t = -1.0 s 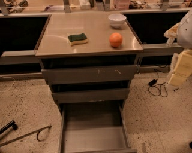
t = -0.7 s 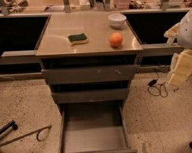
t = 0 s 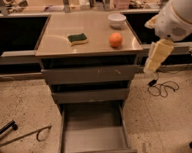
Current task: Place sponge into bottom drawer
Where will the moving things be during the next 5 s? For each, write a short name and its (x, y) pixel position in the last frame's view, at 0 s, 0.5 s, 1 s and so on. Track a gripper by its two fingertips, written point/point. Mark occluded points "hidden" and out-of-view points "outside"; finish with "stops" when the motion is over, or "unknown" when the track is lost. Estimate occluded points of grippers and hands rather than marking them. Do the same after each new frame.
robot gripper: (148, 72)/(145, 25) (114, 57)/(110, 16) (101, 51)/(96, 12) (97, 49)/(90, 13) (89, 49)/(81, 19) (87, 49)/(79, 20) (84, 50)/(76, 21) (82, 50)/(74, 22) (79, 51)/(73, 24) (78, 53)/(72, 27) (76, 55)/(71, 29)

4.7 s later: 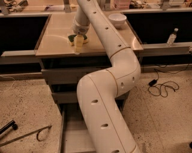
green and yellow sponge: (78, 39) (78, 39) (78, 39) (77, 39) (77, 39) (76, 40) (76, 41) (74, 40) (73, 38) (71, 42) (68, 46)
robot gripper: (77, 54)/(72, 28) (75, 56)/(71, 30) (73, 57)/(70, 32) (71, 56)/(68, 34) (70, 55)/(67, 35) (70, 53)/(66, 37) (68, 48)/(66, 40) (66, 44)/(64, 38) (67, 39)/(65, 35) (68, 33)/(66, 30) (65, 33)/(63, 30)

